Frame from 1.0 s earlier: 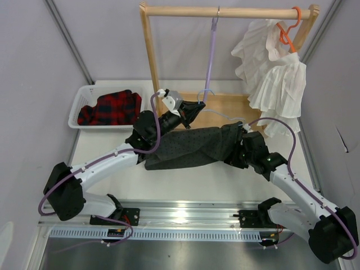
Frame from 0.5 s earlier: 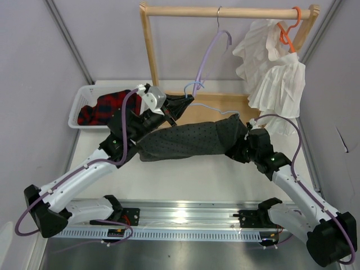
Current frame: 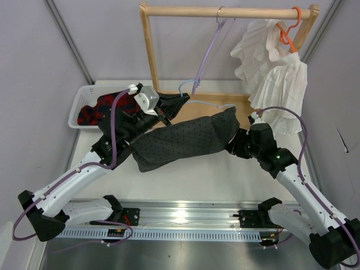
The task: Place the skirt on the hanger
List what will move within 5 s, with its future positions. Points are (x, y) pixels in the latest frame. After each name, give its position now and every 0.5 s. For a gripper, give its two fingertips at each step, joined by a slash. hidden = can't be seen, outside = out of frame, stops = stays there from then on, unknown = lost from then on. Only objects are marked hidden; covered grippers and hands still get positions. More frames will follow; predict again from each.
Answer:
dark grey dotted skirt: (184, 139) (182, 137) (186, 140) (189, 136) (192, 133) (192, 132) (191, 131) (191, 129) (192, 127) (193, 127) (193, 124)
light blue hanger: (187, 106) (186, 105) (192, 106) (193, 102) (192, 98) (192, 97) (192, 96) (193, 93) (193, 91) (195, 91) (196, 86)
robot's left gripper: (189, 95)/(189, 95) (189, 94)/(189, 94) (195, 96)/(195, 96) (194, 90)/(194, 90) (193, 88)/(193, 88) (194, 86)/(194, 86) (194, 85)/(194, 85) (194, 83)/(194, 83) (194, 81)/(194, 81) (197, 81)/(197, 81) (197, 76)/(197, 76)
robot's right gripper: (227, 147)/(233, 149) (228, 144)/(234, 145) (175, 153)/(183, 149) (153, 162)/(159, 158) (153, 159)/(157, 156) (152, 158)/(157, 155) (157, 155)/(157, 155) (159, 161)/(160, 161) (158, 162)/(163, 158) (159, 160)/(162, 159) (159, 165)/(159, 165)

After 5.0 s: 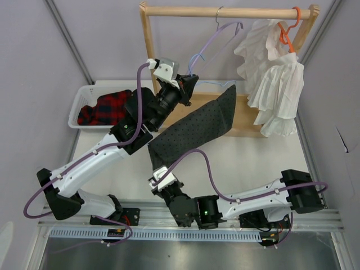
dark grey dotted skirt: (193, 124) (193, 124) (176, 138) (157, 149) (150, 145) (154, 122) (160, 94) (166, 79) (166, 87) (168, 79) (168, 83)
light blue hanger: (196, 86) (196, 84) (178, 97) (159, 108) (154, 98) (155, 74) (157, 48) (160, 31) (162, 42) (160, 41) (161, 49)
purple hanger: (215, 45) (215, 46) (212, 49) (212, 50) (212, 51) stops
robot's left gripper: (197, 76)/(197, 76) (197, 74)/(197, 74) (179, 86)/(179, 86) (156, 98)/(156, 98) (153, 92)/(153, 92) (152, 49)/(152, 49) (155, 29)/(155, 29) (157, 17)/(157, 17) (161, 29)/(164, 29) (145, 35)/(160, 36) (129, 89)/(146, 93)
robot's right gripper: (159, 167)/(159, 167) (169, 168)/(170, 167) (214, 134)/(219, 133) (217, 108)/(221, 109) (218, 104)/(222, 104) (227, 106)/(231, 106) (229, 107)/(232, 107) (228, 108)/(231, 108) (227, 110)/(230, 110) (225, 111)/(230, 111) (217, 124)/(231, 124)

